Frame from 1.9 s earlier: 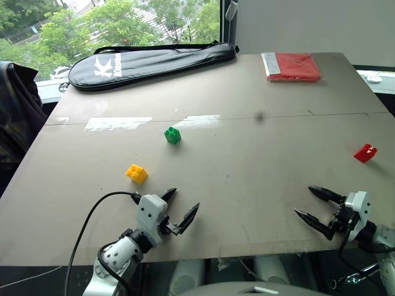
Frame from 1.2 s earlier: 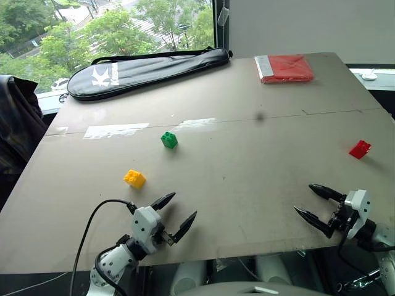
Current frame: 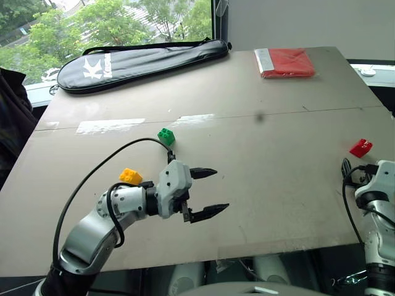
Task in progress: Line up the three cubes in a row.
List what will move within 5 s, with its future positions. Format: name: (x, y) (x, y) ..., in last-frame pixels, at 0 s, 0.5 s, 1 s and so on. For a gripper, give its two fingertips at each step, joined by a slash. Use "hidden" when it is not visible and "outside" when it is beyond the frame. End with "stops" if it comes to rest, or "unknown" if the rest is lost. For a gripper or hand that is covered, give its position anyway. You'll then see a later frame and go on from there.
red cube: (361, 148) (356, 147) (327, 147) (271, 161) (261, 166) stops
green cube: (166, 137) (166, 137) (166, 137) (166, 137) (165, 137) (166, 136) (165, 137) (168, 137) (173, 128) (210, 150) (238, 170)
left gripper: (217, 171)/(230, 204) (222, 165)/(234, 199) (217, 169)/(229, 201) (208, 165)/(222, 195) (204, 168)/(216, 198) (170, 153)/(193, 172) (162, 128)/(186, 139) (164, 128)/(185, 140) (174, 122)/(186, 131) (212, 144)/(220, 156) (242, 163)/(246, 179)
right gripper: (345, 158)/(378, 162) (343, 143)/(368, 145) (317, 146)/(335, 144) (263, 161)/(279, 157) (246, 168)/(270, 163) (254, 184)/(276, 167) (256, 199)/(270, 172) (257, 192)/(273, 166) (264, 189)/(281, 163) (272, 193)/(288, 166) (278, 196)/(294, 169)

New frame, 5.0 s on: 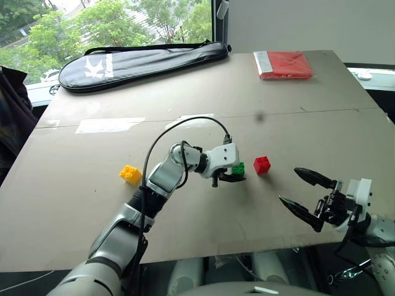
yellow cube: (130, 175) (132, 174) (131, 174) (131, 174) (130, 175) (133, 173) (134, 173) (138, 172) (144, 172) (184, 170) (205, 170)
left gripper: (242, 163)/(246, 179) (239, 162)/(247, 184) (239, 157)/(248, 180) (238, 156)/(244, 181) (174, 151)/(182, 177) (144, 154)/(157, 175) (134, 160)/(154, 173) (141, 160)/(158, 170) (156, 160)/(165, 168) (201, 162)/(205, 173) (222, 164)/(225, 176)
right gripper: (278, 196)/(294, 169) (278, 194)/(293, 167) (277, 196)/(293, 168) (278, 197)/(293, 170) (280, 201)/(292, 171) (278, 200)/(288, 170) stops

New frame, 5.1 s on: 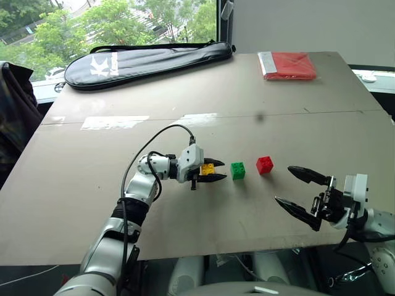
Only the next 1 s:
left gripper: (225, 164)/(227, 176) (224, 162)/(227, 185) (220, 161)/(225, 186)

